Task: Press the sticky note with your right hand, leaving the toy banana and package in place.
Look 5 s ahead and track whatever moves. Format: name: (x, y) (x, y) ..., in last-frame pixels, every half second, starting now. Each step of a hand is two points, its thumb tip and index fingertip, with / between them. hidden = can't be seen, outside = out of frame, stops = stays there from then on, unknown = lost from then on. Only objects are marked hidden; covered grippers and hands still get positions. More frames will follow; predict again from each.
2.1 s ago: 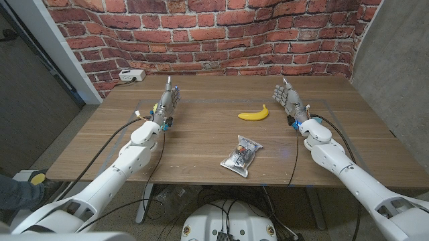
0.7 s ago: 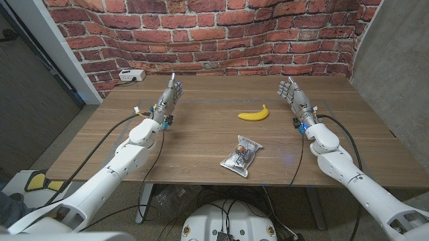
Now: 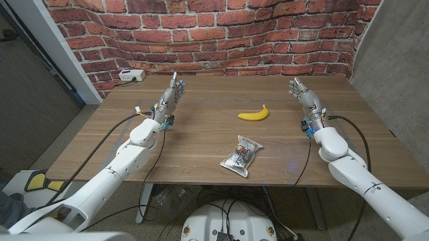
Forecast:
right robot hand: (296, 78)/(290, 82) (296, 80)/(295, 81) (296, 81)/(299, 81) (298, 84)/(303, 83) (299, 89)/(308, 86) (296, 96)/(308, 92) (296, 101)/(312, 95) (297, 104)/(313, 99) (298, 106)/(313, 102) (299, 109)/(314, 105) (300, 112)/(315, 108)

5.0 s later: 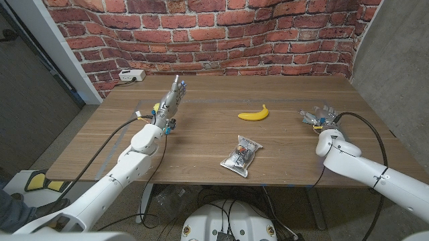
robot's right hand: (305, 108) (304, 110) (305, 112) (305, 114) (305, 115) (303, 115) (300, 115) (298, 114) (295, 114) (298, 110) (301, 108)

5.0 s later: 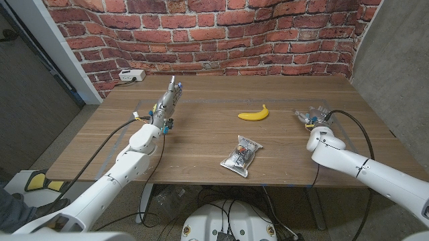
left robot hand: (174, 76)/(180, 83) (174, 76)/(180, 82) (175, 75)/(181, 81) (175, 74)/(181, 81) (176, 75)/(182, 81) (177, 75)/(183, 82) (178, 75)/(184, 82) (180, 74)/(186, 82) stops
right robot hand: (295, 111)/(310, 108) (296, 113)/(312, 110) (298, 114)/(314, 111) (299, 116)/(315, 113) (300, 117)/(316, 114) (300, 118)/(316, 115) (302, 118)/(318, 116) (303, 119)/(320, 116) stops

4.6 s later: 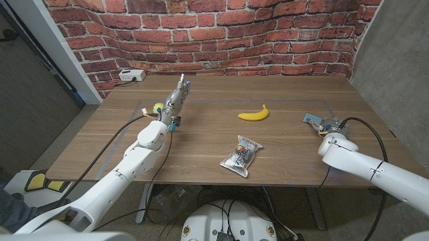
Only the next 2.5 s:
right robot hand: (307, 120)/(324, 118) (305, 116)/(323, 115) (303, 113)/(321, 111) (301, 112)/(318, 108) (299, 111)/(316, 106) (298, 110)/(315, 105)

